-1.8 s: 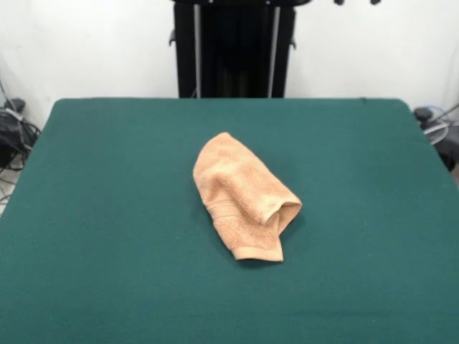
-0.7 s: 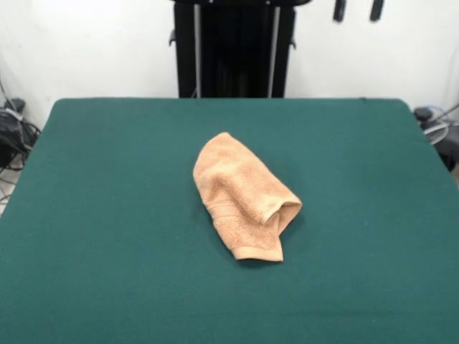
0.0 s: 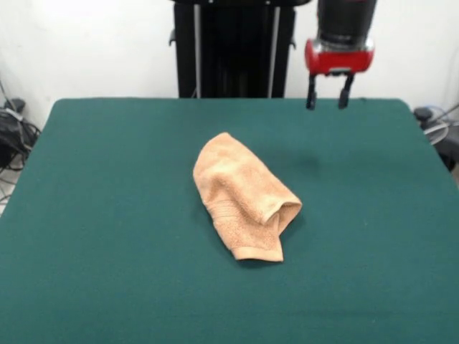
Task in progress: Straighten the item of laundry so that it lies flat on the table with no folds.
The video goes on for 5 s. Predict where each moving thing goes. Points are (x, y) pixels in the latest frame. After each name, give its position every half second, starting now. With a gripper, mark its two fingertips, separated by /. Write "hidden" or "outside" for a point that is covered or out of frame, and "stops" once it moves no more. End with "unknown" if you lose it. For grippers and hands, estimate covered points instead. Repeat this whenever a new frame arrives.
gripper: (340, 106)/(317, 108) (332, 113)/(311, 114) (333, 113)/(312, 114) (338, 111)/(316, 112) (343, 108)/(321, 110) (357, 99)/(334, 101) (367, 81)/(343, 83) (378, 67)/(353, 69) (387, 57)/(361, 59) (381, 55)/(373, 55) (377, 53)/(377, 53)

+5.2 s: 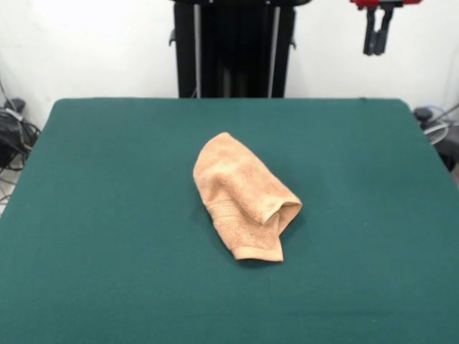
gripper: (378, 52)/(378, 52) (377, 52)/(377, 52) (377, 51)/(377, 51) (377, 51)/(377, 51) (378, 50)/(378, 50) (388, 49)/(361, 51) (389, 49)/(362, 50) (387, 49)/(360, 51) (387, 49)/(360, 51) (386, 49)/(359, 51) (370, 50)/(370, 50)

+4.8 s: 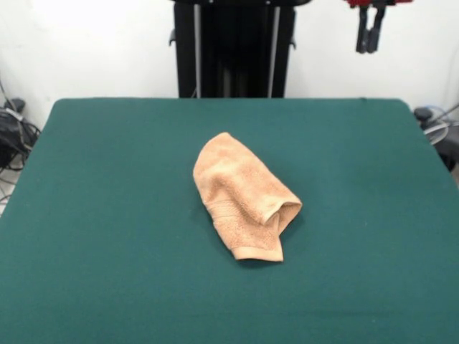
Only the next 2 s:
gripper: (371, 50)/(369, 50) (372, 45)/(372, 45) (373, 41)/(373, 41) (373, 41)/(373, 41) (380, 41)/(353, 42)

